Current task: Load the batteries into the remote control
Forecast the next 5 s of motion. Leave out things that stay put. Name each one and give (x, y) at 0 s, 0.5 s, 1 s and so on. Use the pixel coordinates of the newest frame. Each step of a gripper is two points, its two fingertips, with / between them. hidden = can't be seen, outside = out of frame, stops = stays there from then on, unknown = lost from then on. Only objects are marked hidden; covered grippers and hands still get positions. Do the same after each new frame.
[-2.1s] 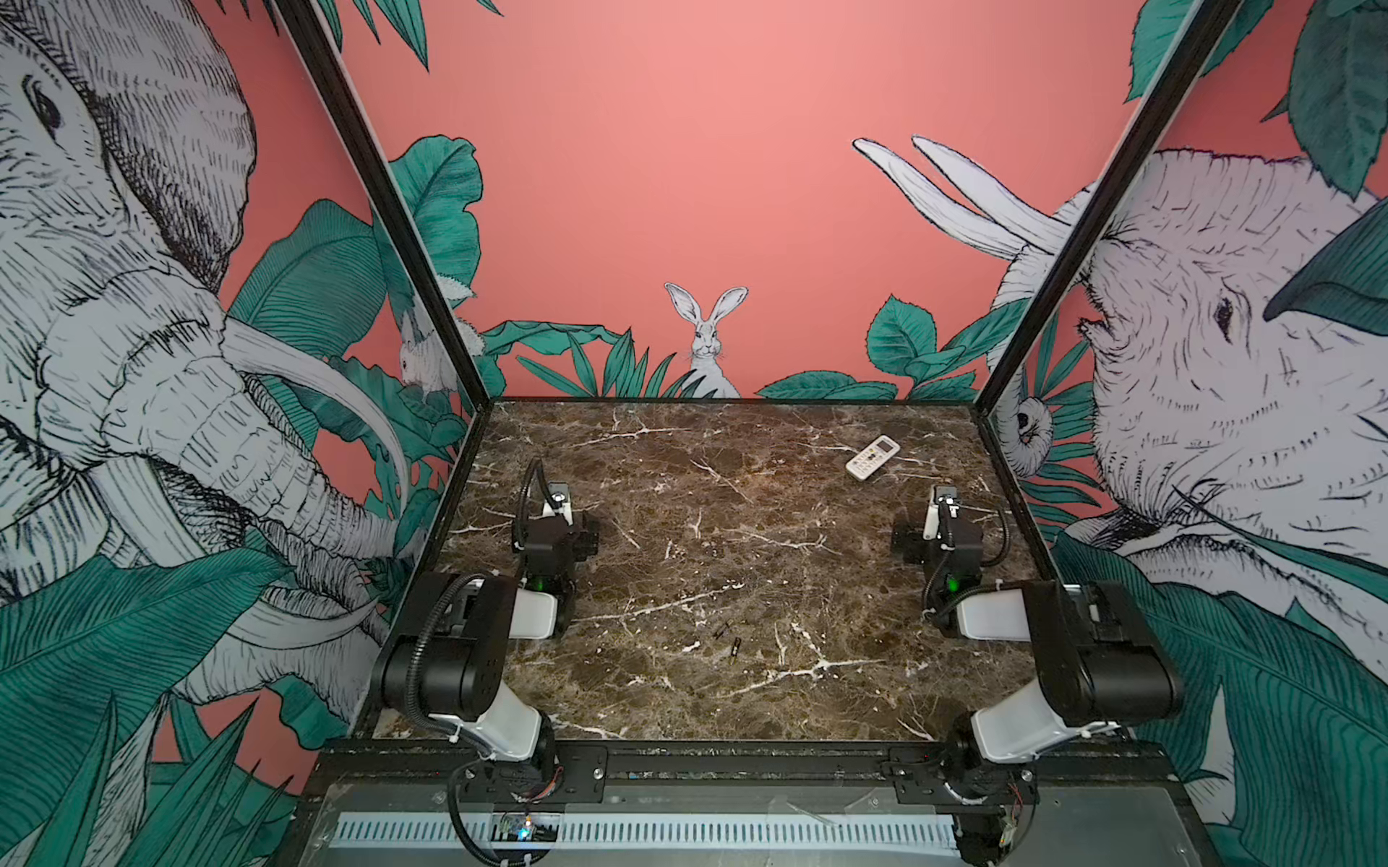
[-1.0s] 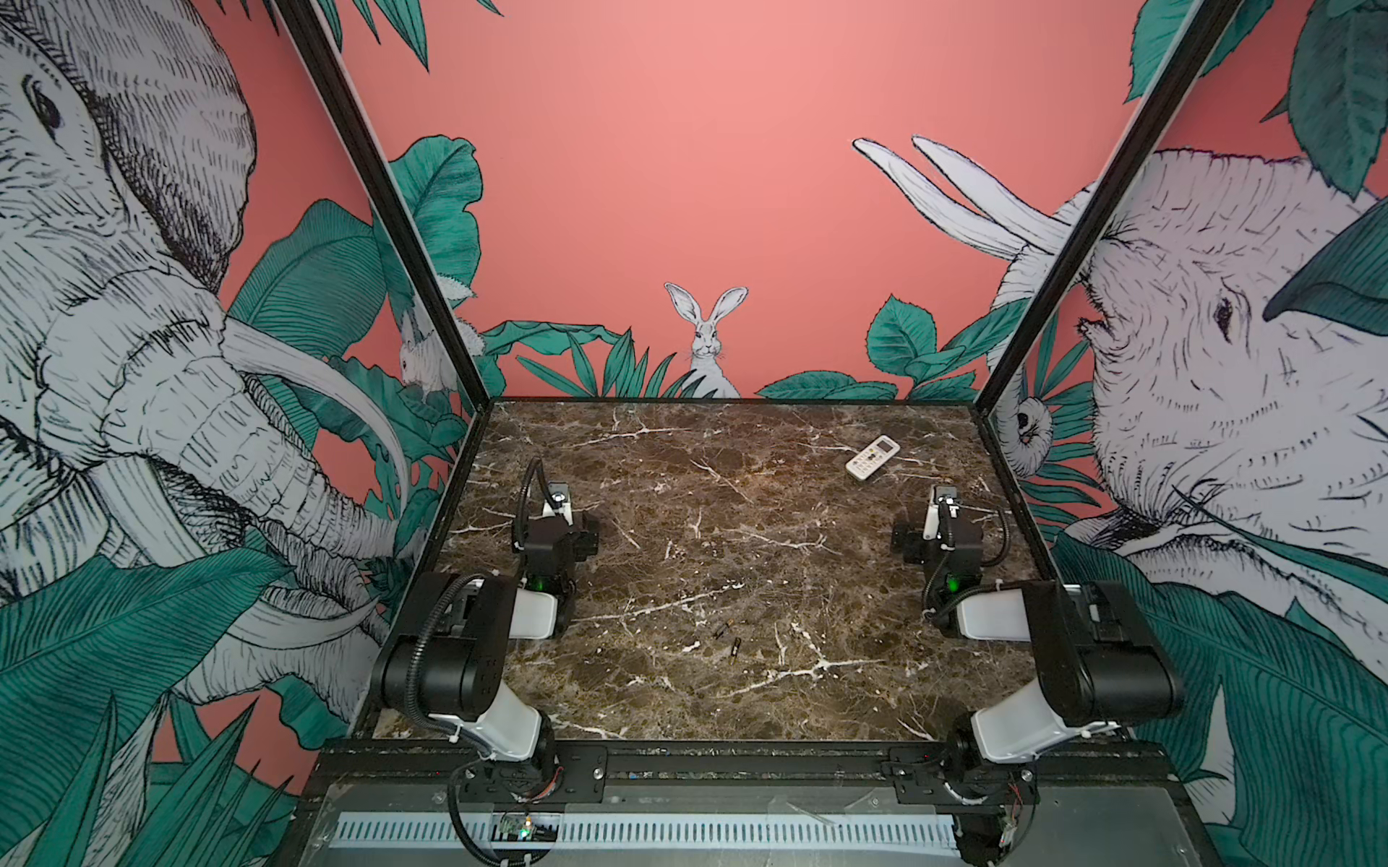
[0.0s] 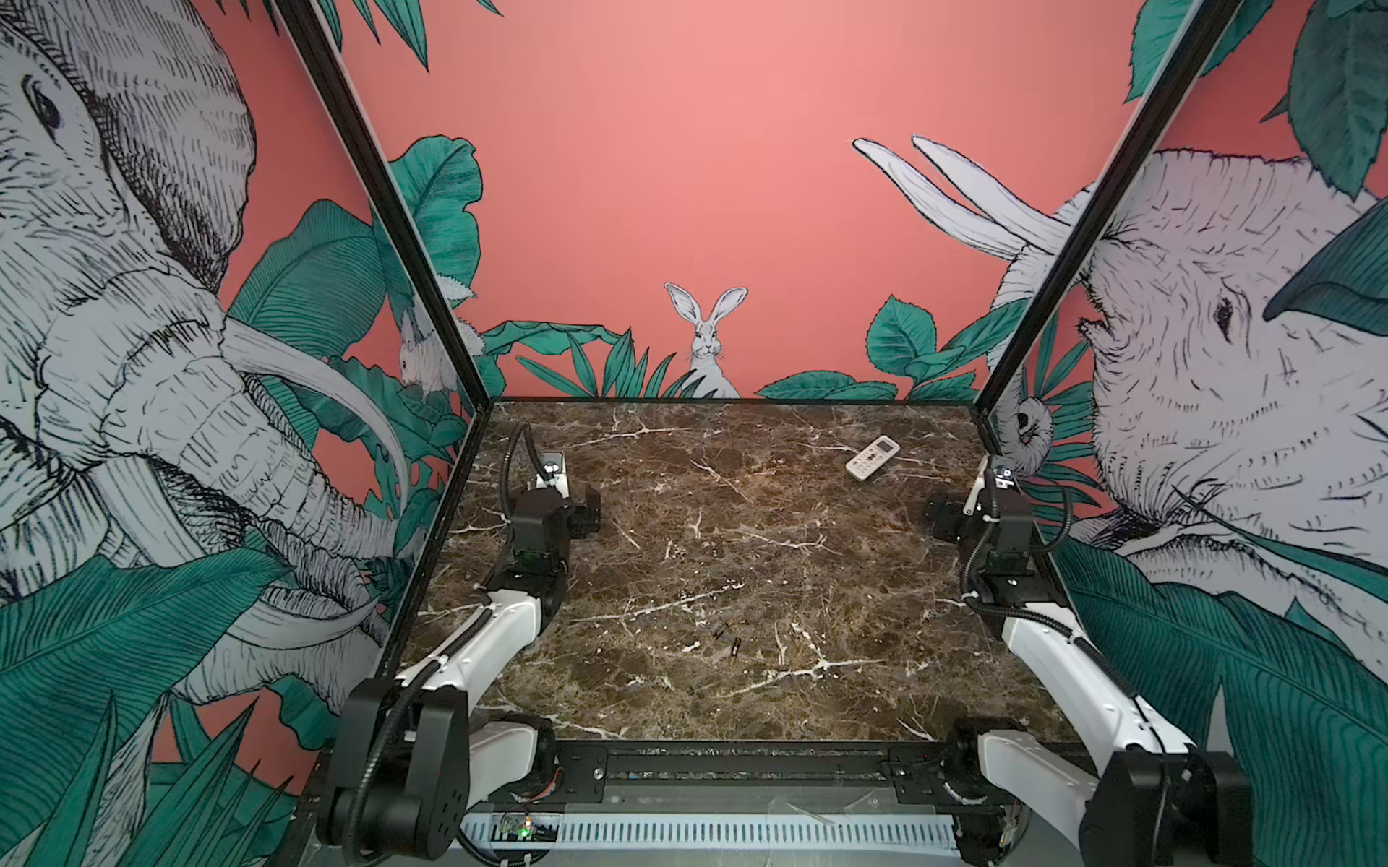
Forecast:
white remote control: (872, 457) (872, 457) (872, 457) (872, 457) (872, 457) (870, 457) (864, 463) (854, 473) (824, 488) (761, 503) (722, 533)
robot's left gripper: (530, 488)/(586, 487) (637, 514)/(680, 518) (672, 527)/(711, 535) (675, 530)/(712, 539) (676, 520)/(711, 532) (673, 523)/(709, 536) (669, 520)/(705, 533) (666, 528)/(701, 538) (674, 528)/(704, 533) (703, 513)/(721, 525) (716, 518)/(729, 540)
robot's right gripper: (934, 487)/(991, 504) (892, 472)/(940, 490) (861, 451)/(903, 473) (852, 442)/(892, 464) (849, 441)/(888, 463) (848, 453)/(882, 474) (854, 459)/(873, 471) (847, 473)/(865, 484) (809, 506)/(826, 513) (757, 535)/(767, 527) (724, 576)/(728, 561)

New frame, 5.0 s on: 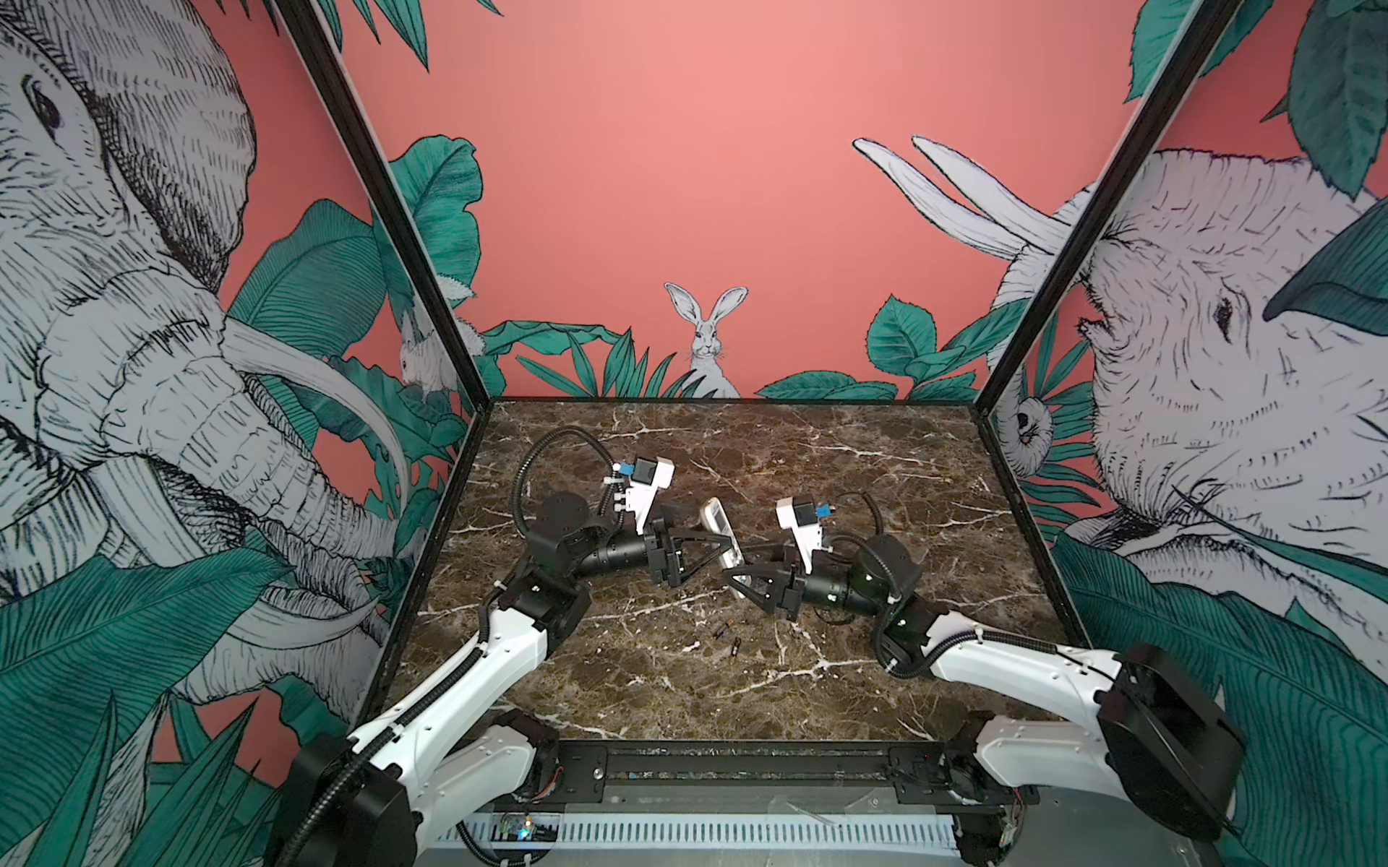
robot's left gripper: (716, 518)/(729, 540) (722, 518)/(729, 538) (723, 521)/(728, 536) (712, 505)/(724, 510) (698, 516)/(713, 511) (699, 522)/(713, 515) (699, 526)/(713, 518) (700, 525)/(715, 518) (702, 522)/(728, 522) (725, 508)/(739, 529) (728, 507)/(736, 534)
robot's right gripper: (724, 576)/(728, 561) (719, 582)/(719, 565) (718, 579)/(718, 561) (720, 580)/(737, 543) (700, 580)/(730, 546) (701, 565)/(731, 540) (697, 562)/(726, 540) (705, 561)/(713, 553) (736, 561)/(744, 555) (728, 587)/(732, 579) (722, 586)/(724, 578)

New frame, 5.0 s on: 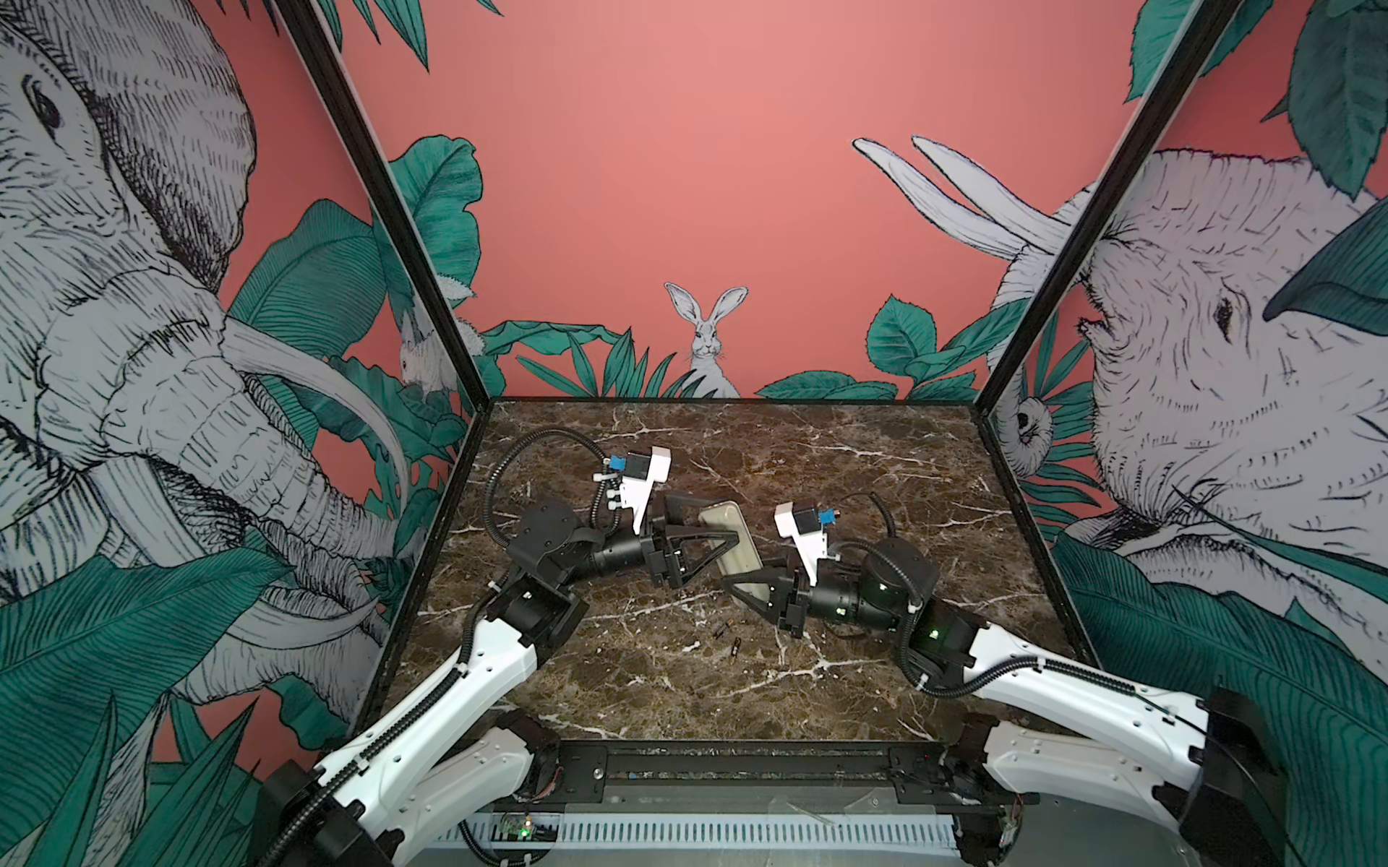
white remote control: (733, 546) (726, 549) (725, 554) (724, 559) (724, 558) (723, 575) (721, 606) (720, 625) stops
robot's left gripper: (728, 507)/(736, 534) (736, 514)/(739, 528) (739, 520)/(741, 529) (739, 527)/(740, 536) (737, 528)/(740, 534) (738, 553)/(744, 555) (739, 588)/(744, 588) stops
robot's right gripper: (722, 586)/(724, 578) (712, 583)/(713, 575) (713, 587)/(714, 579) (713, 599)/(714, 581) (725, 620)/(733, 582) (748, 660)/(764, 604) (727, 670)/(734, 623) (720, 666)/(727, 613) stops

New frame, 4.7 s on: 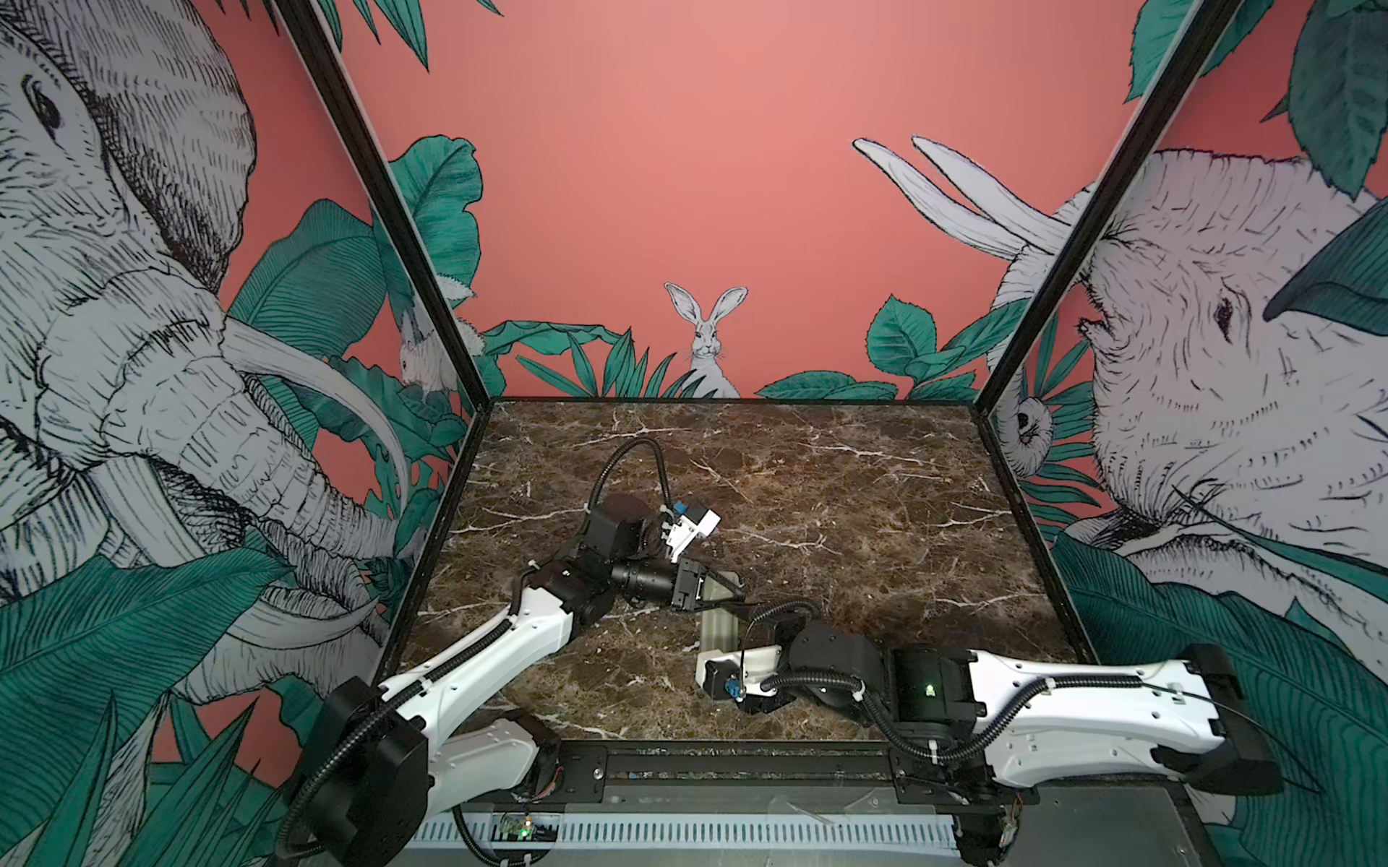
robot's right gripper: (715, 664)/(722, 609) (711, 663)/(716, 608) (709, 636)/(719, 586) (714, 660)/(719, 603) (706, 669)/(710, 605) (706, 672)/(711, 599) (710, 677)/(713, 603) (711, 668)/(715, 596) (712, 663)/(717, 593) (712, 663)/(716, 594) (714, 638)/(728, 570)

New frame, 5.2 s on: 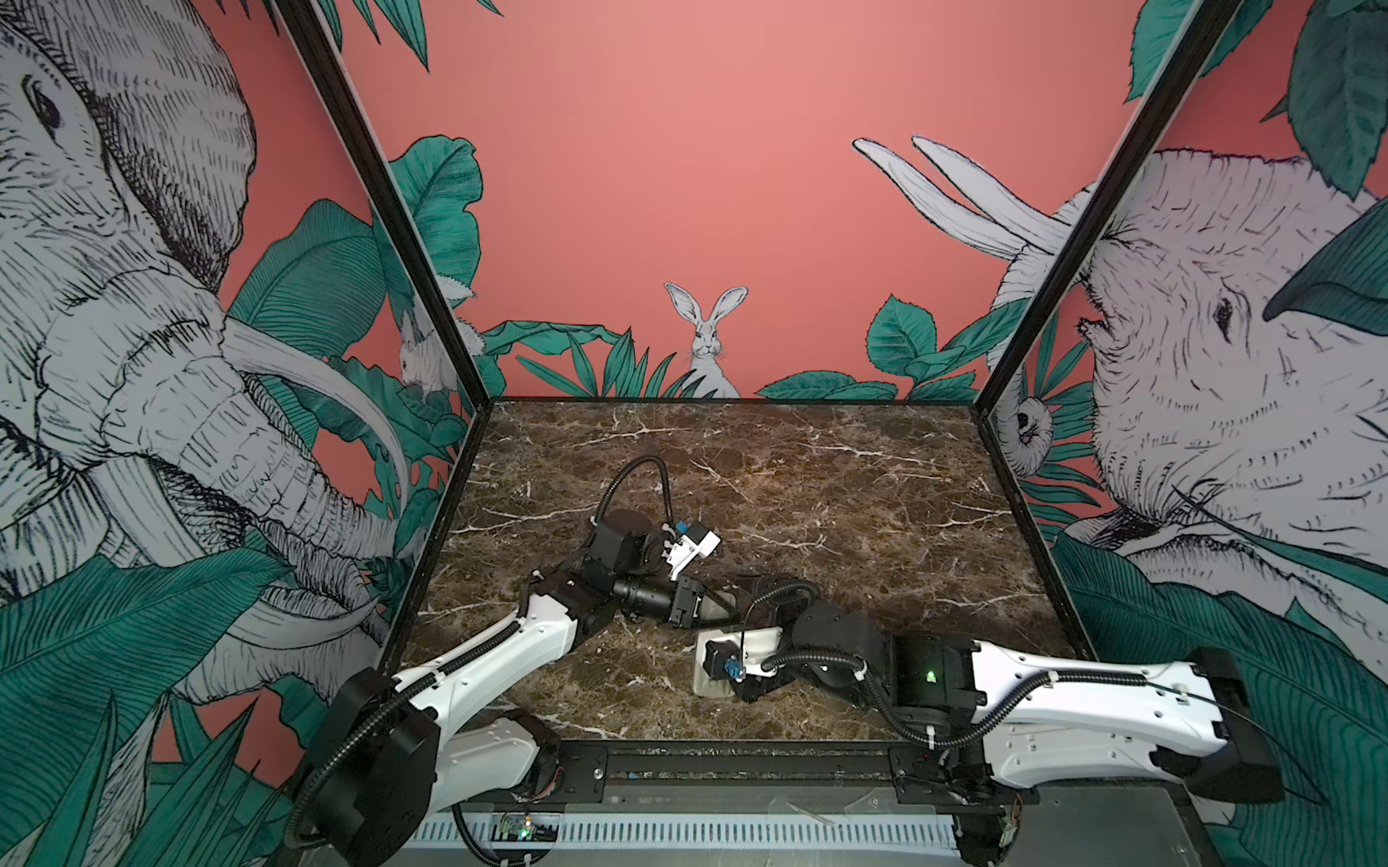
robot's right gripper: (714, 651)/(725, 581) (707, 678)/(710, 605) (706, 685)/(708, 611) (705, 681)/(707, 609) (709, 675)/(711, 604) (709, 656)/(715, 586) (705, 677)/(708, 603) stops

